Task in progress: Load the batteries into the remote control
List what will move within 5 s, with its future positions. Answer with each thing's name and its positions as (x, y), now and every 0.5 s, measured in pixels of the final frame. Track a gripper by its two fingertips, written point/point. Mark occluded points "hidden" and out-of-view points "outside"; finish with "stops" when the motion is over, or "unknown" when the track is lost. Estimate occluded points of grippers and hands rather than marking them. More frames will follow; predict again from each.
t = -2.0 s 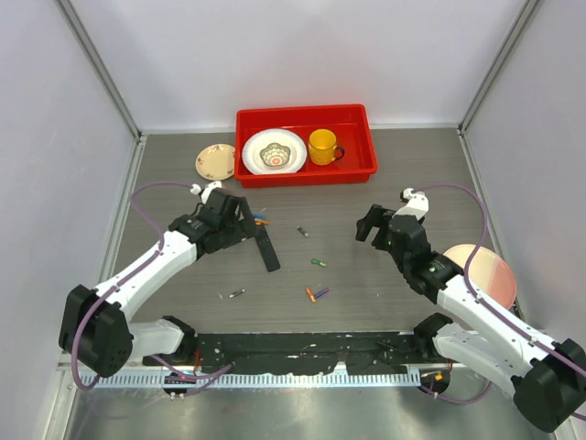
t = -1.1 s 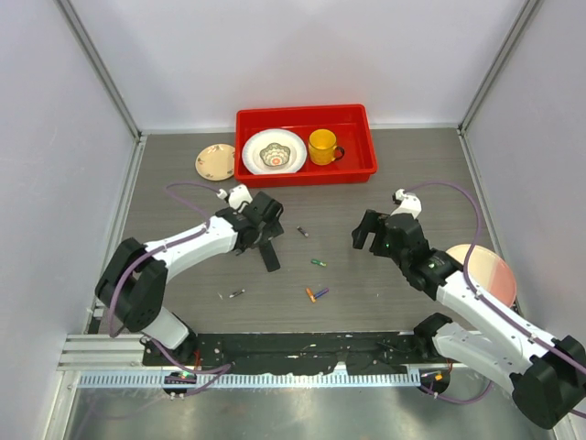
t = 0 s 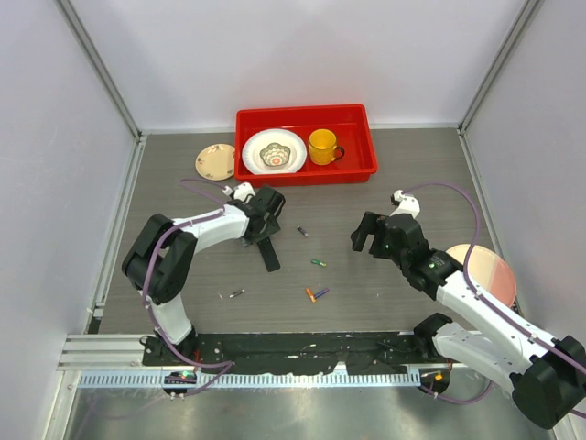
black remote control: (266, 247) (266, 247) (266, 248) (268, 252) (288, 239) (299, 227) (307, 225) (309, 226) (309, 229) (317, 223) (321, 232)
black battery cover: (271, 262) (271, 262) (271, 262) (272, 267) (290, 259) (302, 249) (310, 247) (311, 249) (312, 252) (323, 245) (328, 252)
robot's left gripper: (252, 240)/(270, 231) (252, 240)/(269, 232) (253, 240)/(265, 236) (261, 243)/(268, 239) (283, 225)/(289, 224) (296, 209)/(298, 209) (306, 206)/(306, 205) (308, 208)/(308, 208) (309, 209)/(309, 209) (294, 201)/(305, 199) (295, 224)/(319, 221)
robot's right gripper: (353, 236)/(382, 240) (353, 235)/(382, 240) (355, 237)/(383, 242) (352, 235)/(381, 240) (321, 235)/(339, 237) (315, 246)/(322, 243) (312, 249)/(320, 242) (306, 249)/(311, 242) (305, 250)/(308, 246) (316, 246)/(325, 239) (322, 252)/(335, 245)

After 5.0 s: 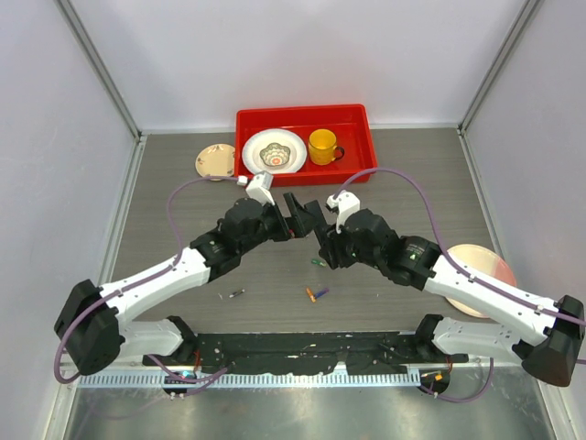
black remote control: (321, 232) (321, 232) (321, 233) (321, 234) (303, 233) (291, 235) stops
black battery cover: (328, 252) (328, 252) (327, 253) (326, 254) (311, 253) (302, 254) stops
robot's left gripper: (295, 222)/(319, 218) (309, 229)/(329, 226) (325, 223)/(332, 222) (328, 223)/(330, 223) (303, 218)/(305, 217) (295, 222)/(296, 222) stops
robot's right gripper: (322, 252)/(334, 244) (322, 252)/(335, 245) (321, 251)/(334, 245) (319, 253)/(336, 244) (319, 252)/(342, 241) (315, 243)/(332, 243) (303, 243)/(314, 246) (300, 246)/(308, 249) (298, 245)/(303, 247) stops

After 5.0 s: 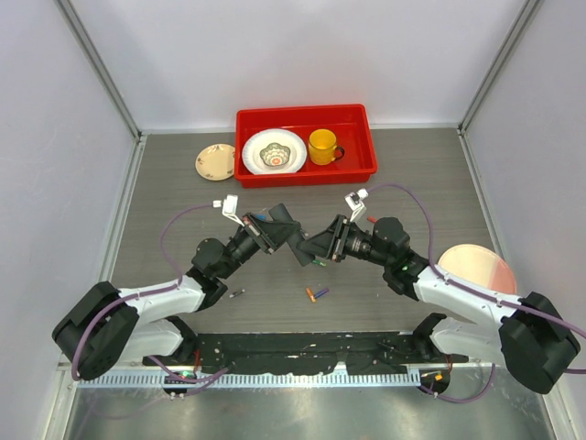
black remote control: (292, 235) (290, 231) (289, 229) (288, 228) (288, 228) (288, 229) (293, 229) (300, 230) (305, 230) stops
black battery cover: (302, 255) (301, 250) (300, 248) (300, 248) (300, 247) (300, 248) (305, 249) (311, 250) (315, 250) hidden hidden
robot's left gripper: (297, 222)/(298, 222) (296, 219)/(297, 219) (295, 217)/(296, 217) (295, 216)/(296, 216) (295, 216)/(296, 216) (295, 216)/(296, 216) (295, 216)/(296, 216) (304, 213)/(305, 212) (309, 218)/(310, 217) stops
robot's right gripper: (298, 246)/(302, 247) (296, 249)/(303, 253) (298, 243)/(304, 247) (298, 243)/(301, 247) (299, 244)/(302, 247) (298, 243)/(304, 249) (304, 235)/(320, 239) (308, 258)/(334, 245) (311, 256)/(337, 241) (308, 256)/(329, 243) (310, 256)/(325, 247)

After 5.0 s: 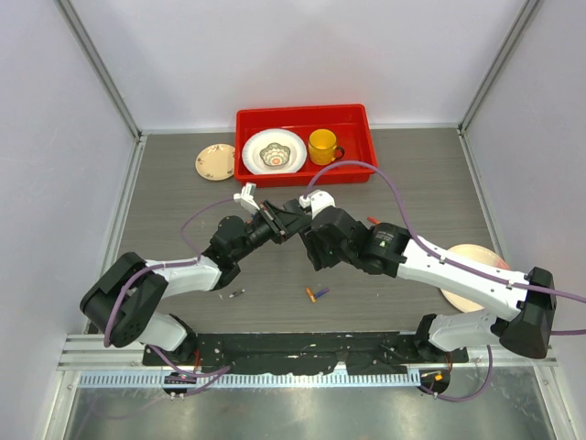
black remote control: (305, 230) (302, 228) (292, 229) (285, 244) (282, 254) (280, 258) (283, 268) (286, 275) (285, 273) stops
robot's left gripper: (310, 218)/(310, 217) (308, 217)/(309, 216) (294, 216)/(294, 214) (292, 236)/(293, 235) (291, 245)/(291, 244) (287, 244)/(288, 244) (292, 258)/(292, 257) (297, 267)/(296, 267) (293, 257)/(294, 256) stops
robot's right gripper: (310, 256)/(325, 246) (313, 255)/(326, 247) (345, 240)/(359, 237) (355, 254)/(369, 253) (352, 255)/(370, 254) (358, 224)/(382, 225) (374, 213)/(394, 217) (374, 215)/(393, 220) (368, 204)/(383, 207) (368, 217)/(383, 218) (368, 221)/(381, 221)

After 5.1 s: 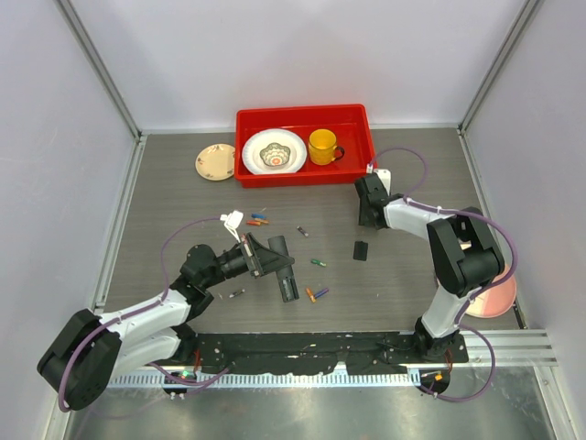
black remote control: (284, 269) (275, 267) (266, 265) (258, 266) (260, 268) (262, 270) stops
robot's left gripper: (292, 259)/(293, 259) (291, 257)/(291, 257) (278, 254)/(279, 254) (264, 254)/(265, 254) (265, 256)/(266, 256) (268, 258)/(269, 258) stops
robot's right gripper: (368, 221)/(380, 221) (367, 222)/(368, 222) (340, 226)/(341, 227) (332, 238)/(333, 240) (329, 233)/(339, 245) (324, 232)/(348, 226) (320, 249)/(341, 236) (325, 245)/(344, 235) (327, 245)/(342, 237) (329, 243)/(342, 237) (332, 227)/(345, 236)

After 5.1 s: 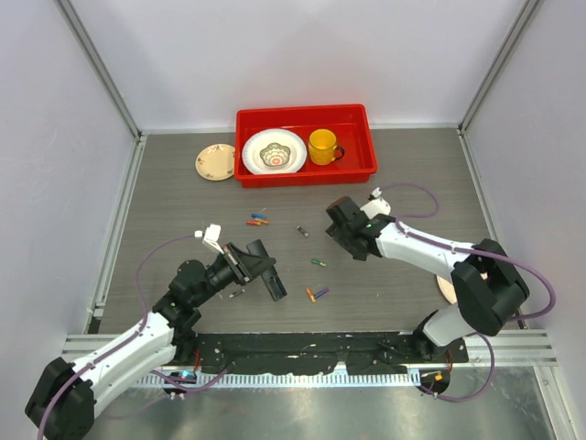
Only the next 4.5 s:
black remote control: (266, 270) (267, 269) (266, 269) (266, 269) (267, 271) (268, 272) (268, 272) (269, 272) (272, 269) (280, 264)
red-orange battery: hidden hidden hidden (338, 247) (338, 247) hidden hidden hidden hidden (322, 256)
robot's left gripper: (272, 259)/(273, 259) (272, 258)/(273, 257) (272, 258)/(273, 258) (272, 258)/(273, 258) (273, 261)/(274, 260) (274, 262)/(275, 261) (274, 261)/(276, 261) (275, 261)/(276, 261) (276, 260)/(278, 260) (286, 250)/(287, 249)
robot's right gripper: (333, 232)/(345, 242) (339, 246)/(349, 257) (333, 244)/(347, 256) (325, 227)/(345, 231) (333, 244)/(347, 238) (334, 248)/(343, 243) (336, 251)/(343, 247) (337, 253)/(344, 249) (340, 253)/(342, 253) (323, 244)/(324, 244)

